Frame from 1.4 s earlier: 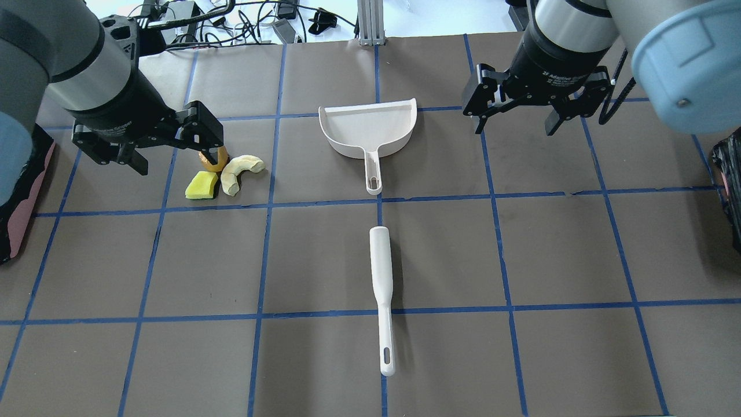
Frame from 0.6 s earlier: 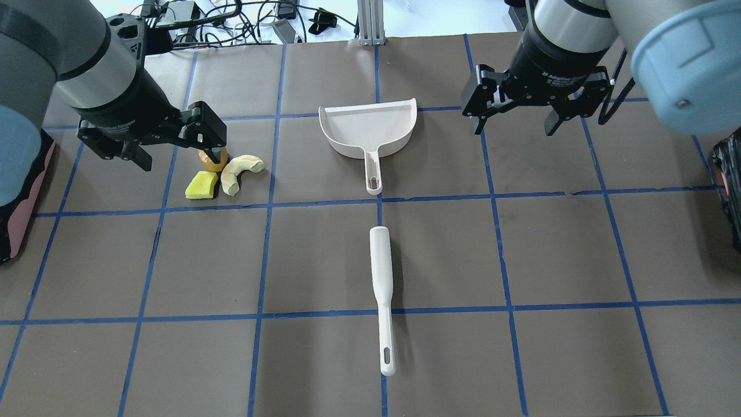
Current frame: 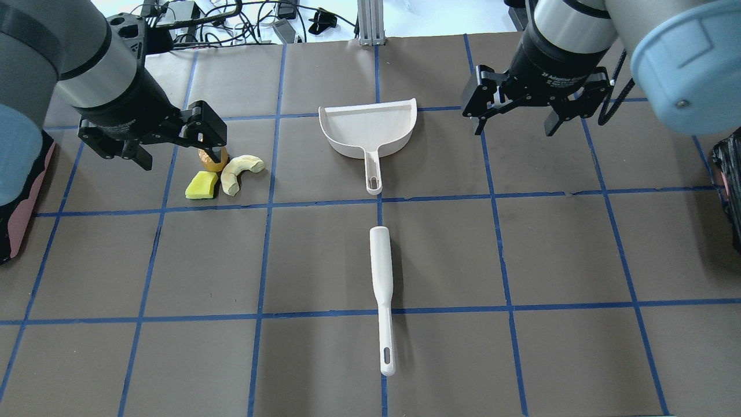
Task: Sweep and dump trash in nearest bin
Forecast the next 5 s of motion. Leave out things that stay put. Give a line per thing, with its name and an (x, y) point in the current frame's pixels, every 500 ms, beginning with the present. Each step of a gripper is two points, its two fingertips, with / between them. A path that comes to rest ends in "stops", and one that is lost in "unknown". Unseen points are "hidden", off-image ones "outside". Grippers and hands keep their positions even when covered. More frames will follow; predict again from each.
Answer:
robot's left gripper: (152, 165)/(216, 158) (153, 166)/(217, 159) (159, 152)/(220, 146) (165, 122)/(224, 117) (185, 105)/(238, 99) (229, 107)/(277, 101) (285, 127)/(331, 121) (318, 137)/(361, 129) (339, 156)/(380, 149) (347, 167)/(388, 161) (359, 181)/(390, 176)
robot's right gripper: (479, 130)/(544, 132) (479, 131)/(545, 132) (469, 148)/(533, 148) (411, 251)/(469, 240) (369, 322)/(420, 308) (372, 349)/(420, 336) (368, 357)/(409, 349) (372, 358)/(397, 354) (377, 356)/(392, 354) stops

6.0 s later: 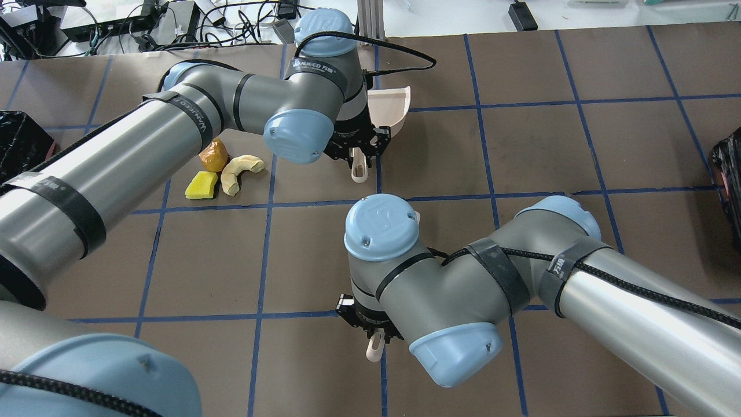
white dustpan: (361, 130) (314, 109) (260, 99) (221, 104) (189, 115) (162, 133) (134, 151) (117, 171) (107, 188) (107, 185) (119, 180)
white hand brush: (393, 286) (387, 252) (365, 224) (354, 214) (347, 211) (342, 209) (325, 203) (313, 198) (299, 193) (267, 193) (246, 198)
robot's left gripper: (353, 171)/(368, 169) (288, 147)/(303, 148) (215, 139)/(231, 142) (157, 139)/(169, 146) (120, 147)/(128, 156) (88, 157)/(92, 169) (50, 158)/(50, 171) (31, 166)/(26, 179) (24, 176)/(16, 189) (25, 179)/(21, 191) (43, 172)/(39, 184)
robot's right gripper: (373, 339)/(387, 344) (363, 302)/(377, 308) (335, 265)/(347, 271) (314, 250)/(325, 257) (310, 249)/(321, 257) (307, 248)/(318, 255) (289, 241)/(299, 248) (278, 236)/(288, 243) (270, 233)/(280, 240) (232, 232)/(242, 239) (213, 240)/(223, 247)

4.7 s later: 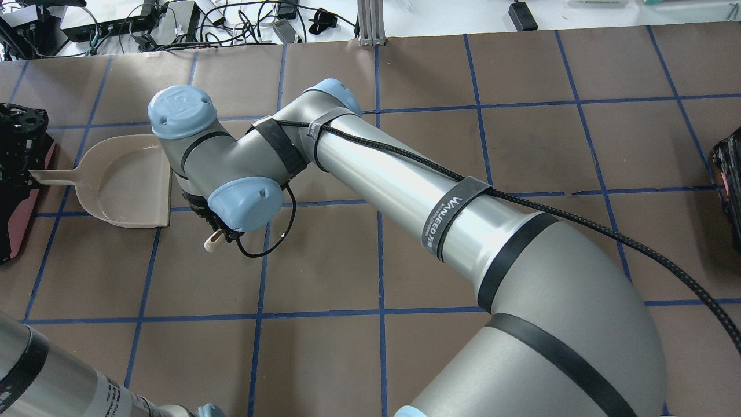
white dustpan: (110, 181) (126, 180) (130, 185) (131, 186) (131, 186) (131, 186) (131, 186) (131, 186) (130, 185) (128, 181) (128, 173)
white hand brush: (252, 195) (241, 200) (235, 200) (219, 198) (194, 202) (176, 207) (181, 207) (200, 189) (221, 159) (222, 151) (206, 162)
yellow sponge piece: hidden hidden hidden hidden (159, 207) (140, 216) (138, 218) (138, 218) (137, 217) (136, 212) (136, 204)
pale curved bread piece: hidden hidden hidden hidden hidden hidden (153, 188) hidden (152, 186) (150, 181) (148, 173)
golden-brown bread roll: hidden hidden (213, 153) (212, 151) (210, 150) (205, 148) (203, 148) hidden hidden hidden (176, 148)
robot's left gripper: (31, 177)/(27, 189) (49, 172)/(44, 185) (56, 173)/(50, 185) (56, 173)/(50, 185) (56, 173)/(50, 185) (56, 173)/(50, 185) (56, 173)/(51, 185) (56, 173)/(51, 185) (56, 172)/(50, 184) (56, 167)/(51, 179) (52, 160)/(47, 172)
robot's right gripper: (220, 235)/(230, 242) (205, 241)/(215, 248) (199, 242)/(209, 248) (193, 247)/(205, 251) (179, 256)/(193, 257) (166, 265)/(180, 263) (164, 268)/(179, 266) (167, 240)/(180, 245) (190, 196)/(201, 203) (196, 194)/(208, 199) (195, 217)/(208, 218)

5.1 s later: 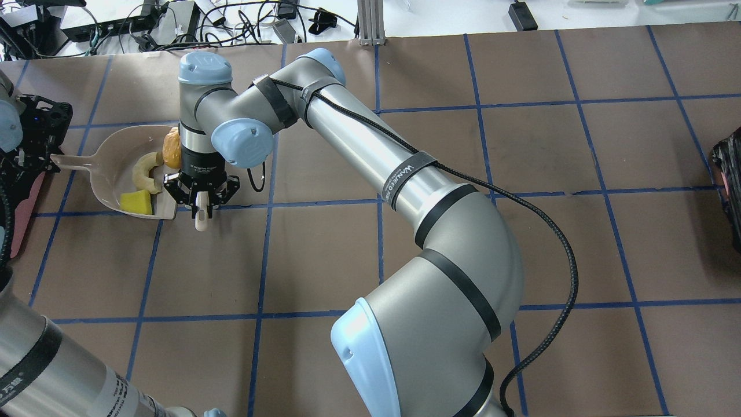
white dustpan: (127, 171) (127, 171) (130, 171) (119, 166) (103, 160) (80, 148) (37, 127) (0, 114) (0, 115) hidden hidden
white hand brush: (201, 164) (172, 172) (190, 160) (242, 190) (301, 232) (350, 272) (368, 297) (370, 289) (373, 287) (375, 286) (376, 293)
yellow sponge piece: (135, 202) (141, 199) (145, 198) (135, 194) (120, 188) (97, 179) (53, 161) (16, 151) hidden hidden hidden
pale curved bread piece: (147, 171) (139, 169) (141, 169) (131, 165) (117, 160) (95, 150) (53, 131) (16, 123) hidden hidden hidden
golden-brown bread roll: (176, 148) (150, 154) (156, 152) (146, 146) (132, 139) (109, 128) (65, 108) (25, 98) hidden hidden hidden
robot's left gripper: (52, 160)/(47, 172) (54, 162)/(50, 174) (57, 162)/(53, 174) (60, 159)/(56, 171) (44, 153)/(39, 166) outside outside outside outside outside outside
robot's right gripper: (193, 219)/(206, 219) (172, 229)/(185, 227) (178, 221)/(192, 221) (221, 226)/(235, 228) (293, 284)/(309, 285) (354, 342)/(370, 342) (367, 358)/(382, 357) (369, 346)/(384, 346) (370, 343)/(385, 343) stops

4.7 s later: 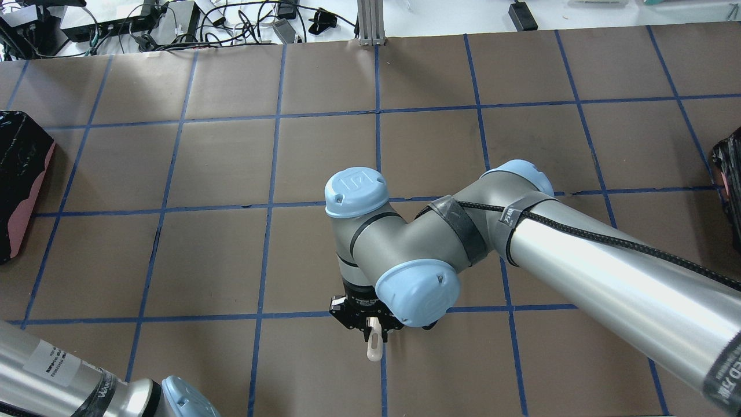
white dustpan: hidden hidden hidden hidden hidden hidden hidden hidden hidden (6, 49) (49, 49)
robot's right gripper: (369, 342)/(384, 343) (358, 340)/(392, 340) (350, 313)/(390, 314) (336, 258)/(391, 259) (359, 218)/(425, 217) (473, 150)/(538, 146) (522, 139)/(588, 132) stops

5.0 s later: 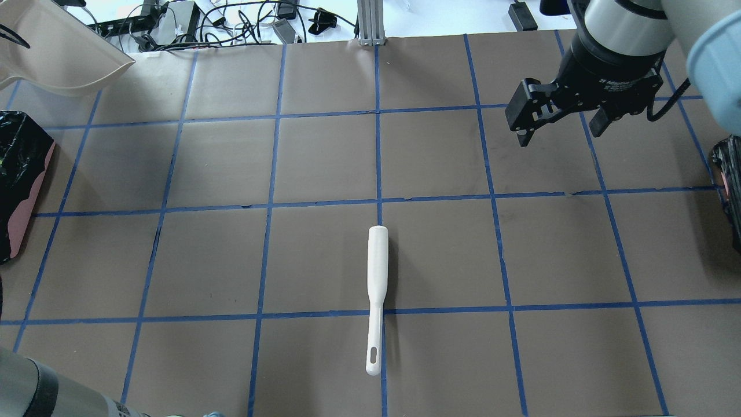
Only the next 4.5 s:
white dustpan: (49, 49) (84, 57) (162, 69) (221, 72) (271, 86) (321, 108) (346, 116) (366, 123) (373, 131) (375, 136)
robot's left gripper: outside (34, 112)/(50, 119) (116, 110)/(132, 115) (191, 118)/(207, 121) (245, 129)/(260, 129) (289, 148)/(304, 150) (326, 159)/(341, 160) (348, 162)/(362, 163) (357, 171)/(371, 171) (360, 176)/(375, 176)

